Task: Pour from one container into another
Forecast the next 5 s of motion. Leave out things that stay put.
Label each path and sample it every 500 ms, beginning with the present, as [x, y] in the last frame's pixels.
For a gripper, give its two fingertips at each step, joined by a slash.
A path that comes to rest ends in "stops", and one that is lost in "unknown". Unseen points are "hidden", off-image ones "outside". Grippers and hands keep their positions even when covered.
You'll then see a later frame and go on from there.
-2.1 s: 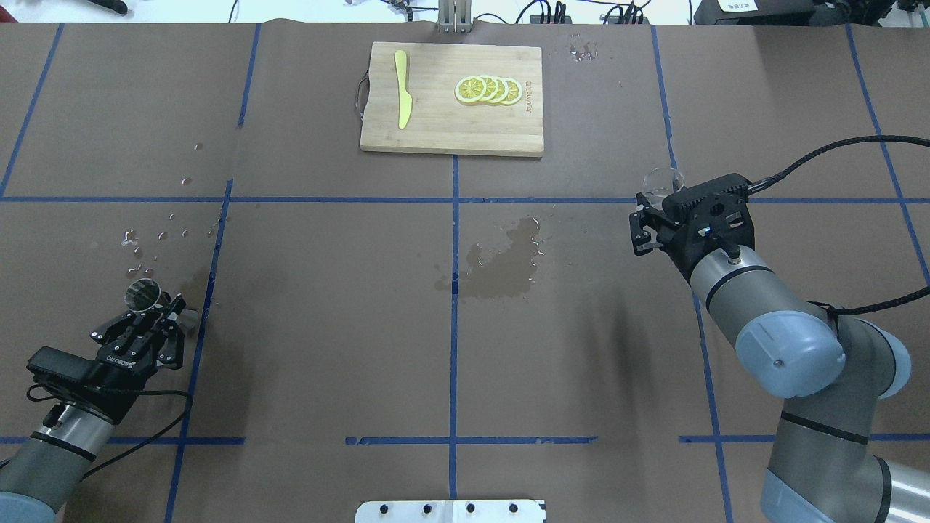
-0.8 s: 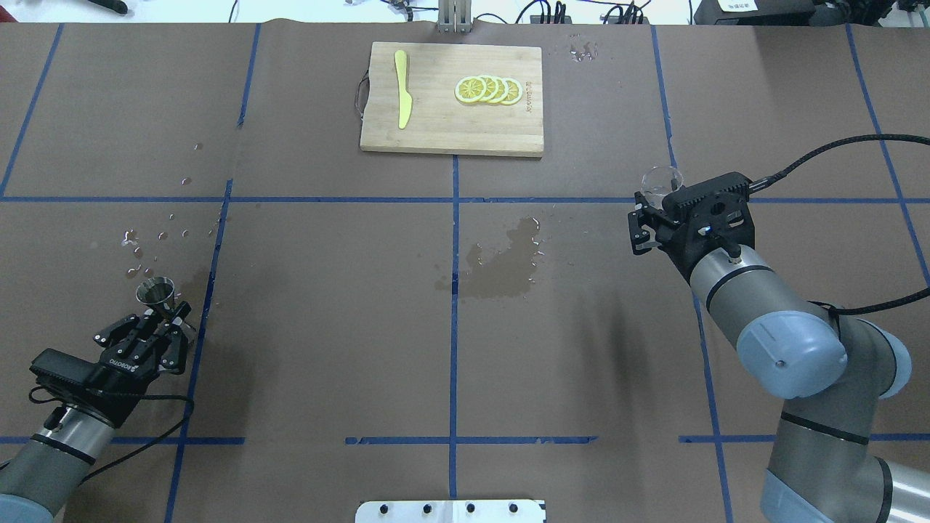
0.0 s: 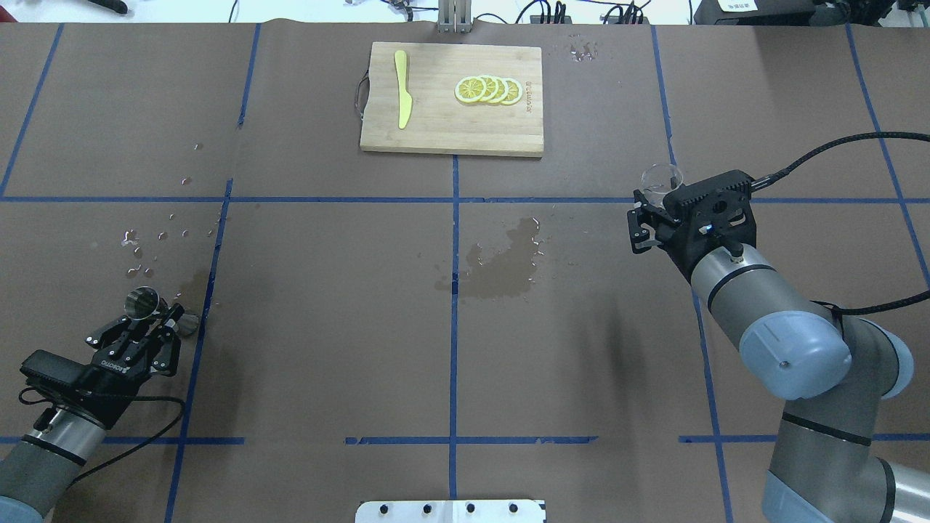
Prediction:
small clear glass cup: [658, 185] [658, 185] [658, 185] [657, 185] [655, 185] [657, 185] [659, 183] [661, 186] [668, 196] [683, 222] [699, 250]
robot's left gripper: [170, 302]/[184, 307] [169, 303]/[185, 309] [161, 303]/[193, 314] [142, 309]/[181, 326] [130, 328]/[174, 357] [71, 337]/[114, 372] [9, 303]/[55, 334] [14, 224]/[61, 250] outside/[34, 195] outside/[24, 195] outside/[24, 200]
robot's right gripper: [637, 192]/[670, 181] [637, 192]/[670, 180] [636, 192]/[669, 181] [634, 191]/[667, 180] [634, 192]/[666, 180] [634, 192]/[666, 180] [638, 191]/[670, 180] [640, 193]/[672, 183] [645, 200]/[675, 193] [695, 225]/[724, 222] [693, 262]/[722, 258]

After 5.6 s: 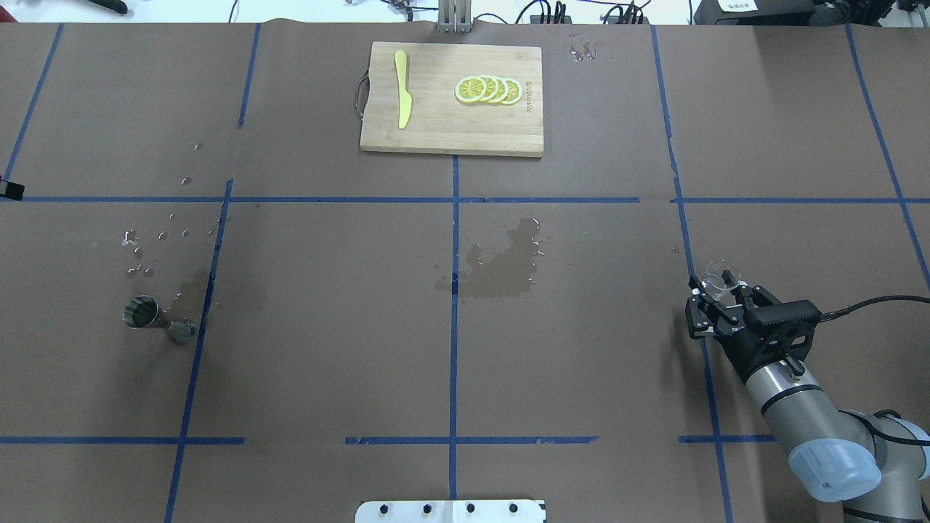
robot's right gripper: [691, 276]/[720, 272] [693, 280]/[722, 275] [696, 283]/[724, 279] [696, 285]/[724, 281] [695, 290]/[723, 285] [691, 292]/[728, 286] [686, 294]/[730, 287] [680, 294]/[725, 287] [677, 295]/[725, 287] [674, 297]/[724, 289] [692, 314]/[739, 304]

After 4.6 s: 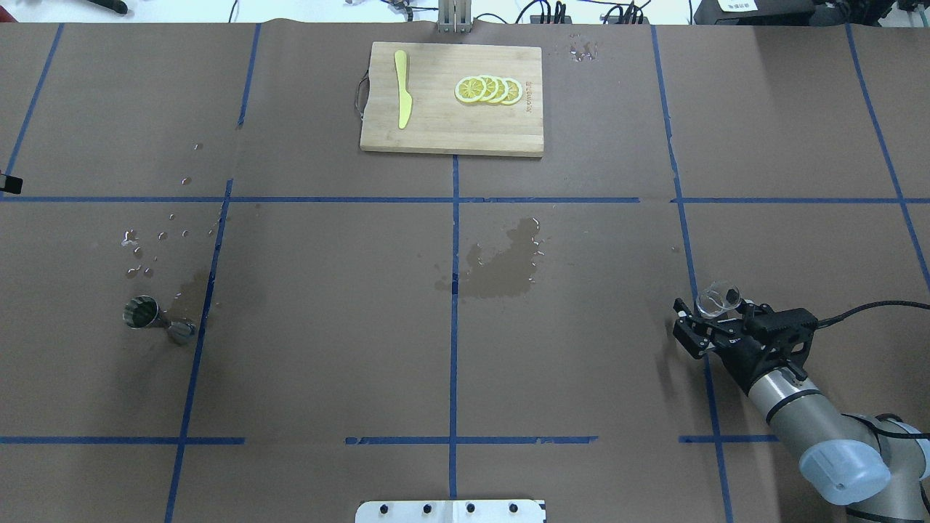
robot's left gripper: outside/[23, 190] outside/[23, 190] outside/[24, 192] outside/[23, 195] outside/[21, 201] outside outside outside outside outside outside
robot's right gripper: [675, 299]/[725, 291] [699, 319]/[746, 308] [762, 318]/[806, 309] [849, 243]/[896, 231] [929, 172]/outside outside outside outside outside outside outside

